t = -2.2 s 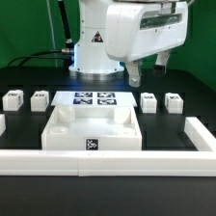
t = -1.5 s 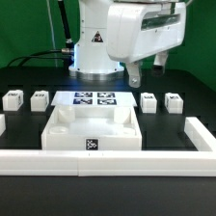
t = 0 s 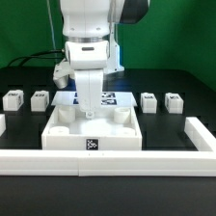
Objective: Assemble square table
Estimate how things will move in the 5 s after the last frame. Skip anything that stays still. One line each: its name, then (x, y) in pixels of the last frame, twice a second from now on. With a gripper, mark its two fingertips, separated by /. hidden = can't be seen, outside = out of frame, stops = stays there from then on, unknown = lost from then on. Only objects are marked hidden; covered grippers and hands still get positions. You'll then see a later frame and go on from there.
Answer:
white square tabletop: (93, 128) (96, 128) (106, 129) (133, 133) (154, 136) stops
gripper: (90, 116)/(89, 111) (89, 114)/(89, 113) (89, 114)/(89, 113) (123, 122)/(123, 121) (139, 124)/(138, 123) (139, 127)/(137, 120) (140, 131)/(135, 117) (140, 130)/(136, 117) (157, 99)/(165, 90) (161, 95)/(179, 88) (173, 93)/(201, 90)

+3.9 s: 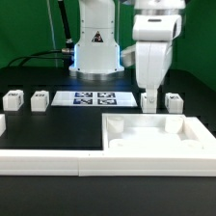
white table leg: (174, 103) (174, 103) (174, 103) (174, 103) (174, 103) (174, 103) (174, 103) (174, 103) (178, 103) (179, 103) (174, 81)
gripper: (154, 104)/(158, 94) (161, 95)/(177, 88) (166, 94)/(193, 89) (180, 93)/(209, 91) (171, 92)/(200, 91) (167, 94)/(195, 94) (166, 96)/(194, 97) (166, 104)/(193, 105) (173, 104)/(185, 105) (173, 104)/(185, 105) (165, 76)/(178, 76)

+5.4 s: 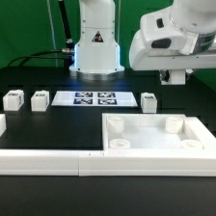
white table leg: (174, 76) (175, 57) (190, 74) (192, 84) (194, 93) (196, 103) (197, 112) (198, 120) (196, 122) (194, 121) (194, 121)
gripper: (168, 79)/(181, 79) (171, 57)/(187, 56) (180, 71)/(196, 69) (208, 69)/outside (187, 83)/(204, 81) (189, 98)/(206, 96) (191, 109)/(209, 107) (190, 117)/(207, 115) (189, 118)/(206, 116) (179, 119)/(214, 115) (178, 119)/outside

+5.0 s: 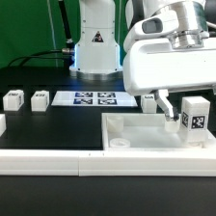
gripper: (178, 119)/outside (177, 111)/outside (178, 115)/outside (184, 117)/(214, 112) (187, 116)/(207, 115) (188, 116)/(207, 119) (192, 115)/(208, 120) (193, 116)/(206, 121) (181, 118)/outside (178, 121)/outside (189, 120)/(209, 119)

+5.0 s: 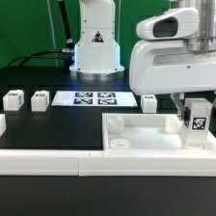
gripper: (189, 120)/(209, 119) (187, 119)/(206, 121) (185, 118)/(200, 123) (188, 118)/(197, 124) (189, 117)/(201, 126) (177, 118)/(214, 125) (172, 121)/outside (185, 120)/(204, 121) (187, 118)/(202, 122) (193, 116)/(197, 125) (187, 115)/(214, 125)

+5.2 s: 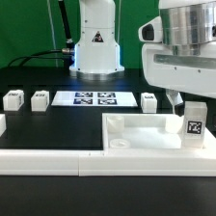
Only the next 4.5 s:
gripper: (184, 116)/outside (175, 120)/outside (186, 120)/(206, 122) (191, 117)/(201, 123) (196, 118)/(197, 125) (188, 115)/(212, 127) (176, 117)/outside (174, 123)/outside (186, 122)/(205, 124) (188, 121)/(200, 126)

